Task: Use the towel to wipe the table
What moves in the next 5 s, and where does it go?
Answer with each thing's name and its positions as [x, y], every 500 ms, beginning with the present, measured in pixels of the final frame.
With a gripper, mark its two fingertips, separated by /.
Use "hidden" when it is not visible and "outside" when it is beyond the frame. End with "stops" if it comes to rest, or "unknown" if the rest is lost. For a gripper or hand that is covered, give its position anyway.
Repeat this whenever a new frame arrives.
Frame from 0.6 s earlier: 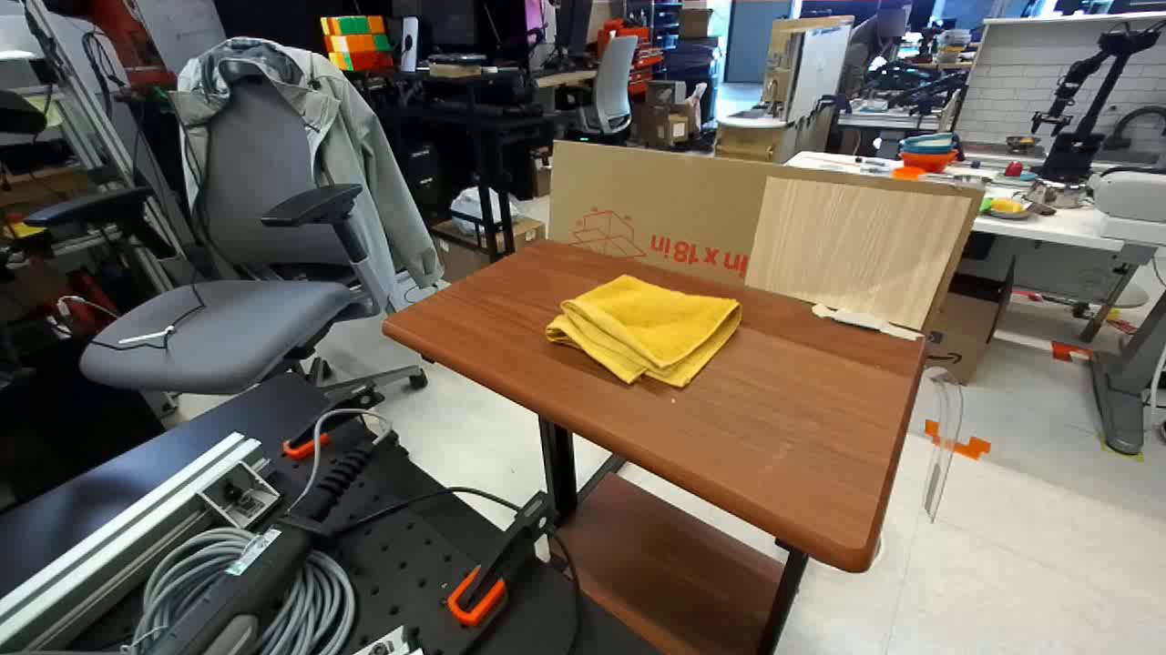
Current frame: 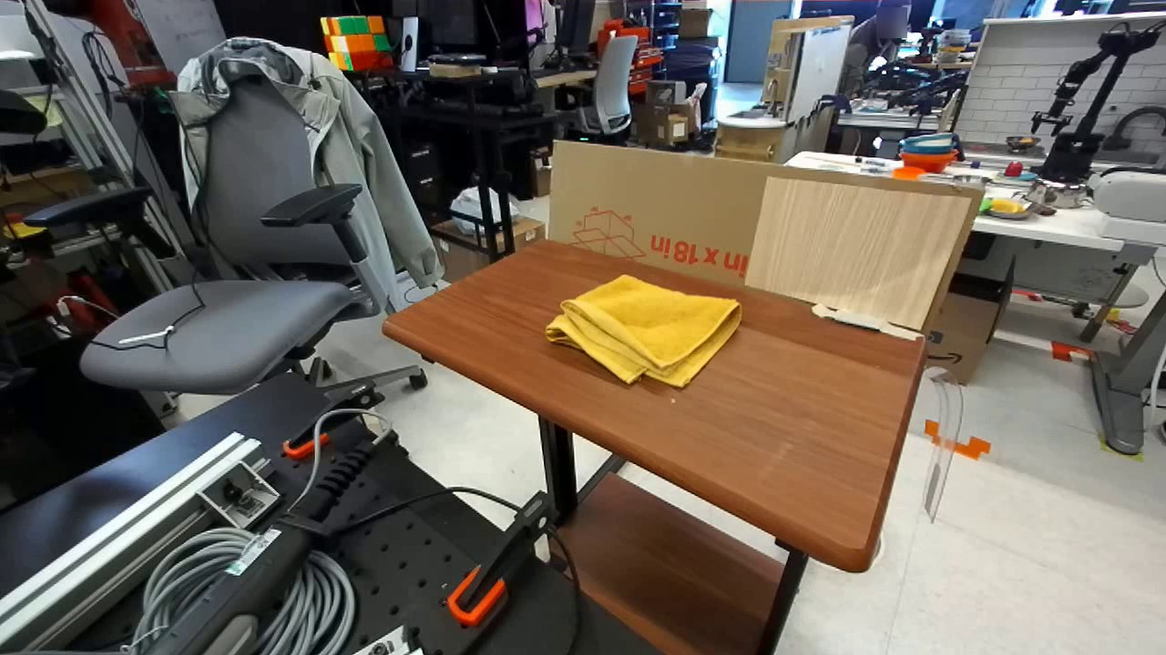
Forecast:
yellow towel: [647, 327] [647, 327] [647, 327] [647, 327] [647, 327] [642, 330] [654, 342] [676, 356] [685, 359] [680, 356] [778, 364]
gripper: [571, 47]/[442, 26] [643, 80]/[555, 45] [675, 162]/[635, 115] [671, 224]/[642, 191] [704, 234]/[671, 200] [698, 318]/[657, 286] [682, 332]/[641, 300] [740, 362]/[707, 317] [737, 363]/[704, 318] [718, 390]/[691, 346] [833, 416]/[812, 365]

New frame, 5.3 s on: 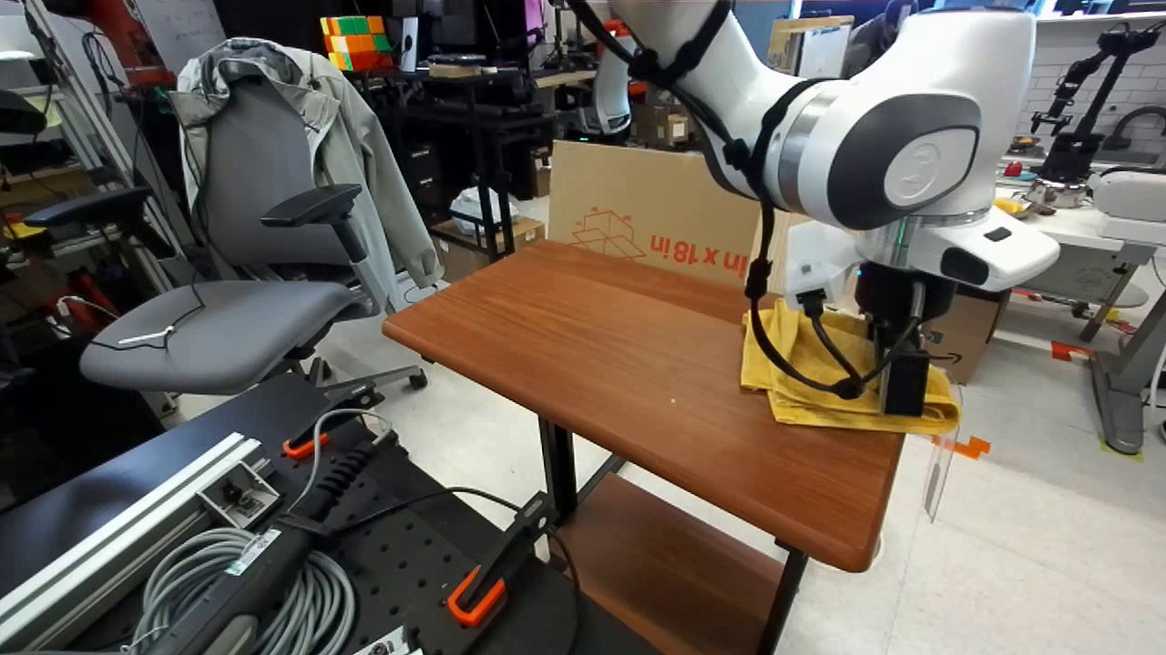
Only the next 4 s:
yellow towel: [845, 371] [836, 333] [836, 355] [824, 407] [728, 398] [646, 344] [659, 293] [626, 291] [607, 289]
gripper: [883, 425]/[871, 372] [861, 380]/[865, 334] [865, 400]/[850, 353] [881, 453]/[843, 403] [780, 429]/[734, 388] [680, 368]/[653, 330] [688, 324]/[673, 286] [675, 314]/[660, 277] [620, 319]/[593, 284]

